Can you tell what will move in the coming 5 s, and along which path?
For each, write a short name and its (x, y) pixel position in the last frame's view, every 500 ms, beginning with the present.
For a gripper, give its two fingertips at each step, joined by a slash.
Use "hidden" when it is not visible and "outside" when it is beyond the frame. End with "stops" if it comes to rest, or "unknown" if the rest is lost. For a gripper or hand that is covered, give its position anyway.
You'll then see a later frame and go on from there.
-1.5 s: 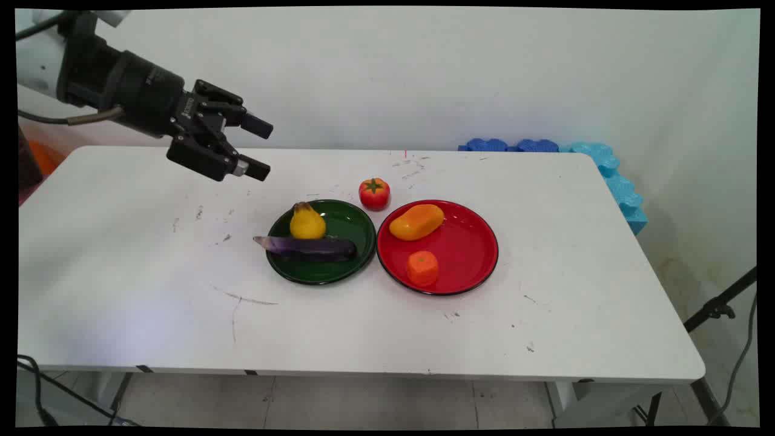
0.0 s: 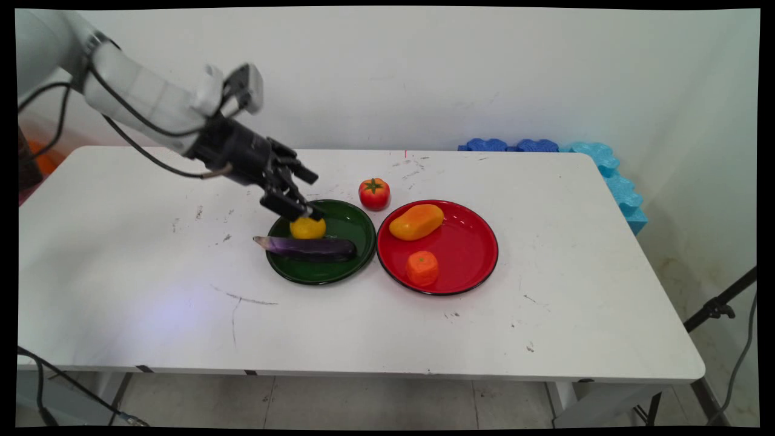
purple eggplant: (308, 248) (308, 248) (308, 248) (308, 248) (308, 248) (308, 246) (310, 239) (320, 219) (340, 225) (353, 257) (357, 294)
black robot gripper: (318, 217)/(315, 178) (302, 245)/(312, 209) (303, 253)/(316, 218) (313, 258)/(328, 223) (318, 262)/(334, 228) (322, 255)/(332, 236) (323, 248)/(333, 229) (335, 226)/(344, 206) (358, 230)/(366, 210) (375, 263)/(384, 241) (380, 302)/(387, 280)

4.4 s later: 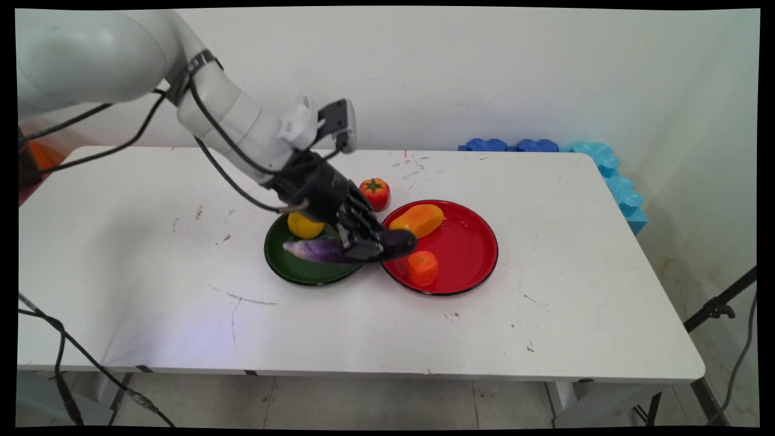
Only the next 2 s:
purple eggplant: (352, 248) (357, 289) (358, 315) (360, 325) (366, 329)
black robot gripper: (374, 254)/(383, 233) (380, 296)/(387, 274) (378, 324)/(386, 302) (378, 335)/(387, 312) (373, 347)/(391, 305)

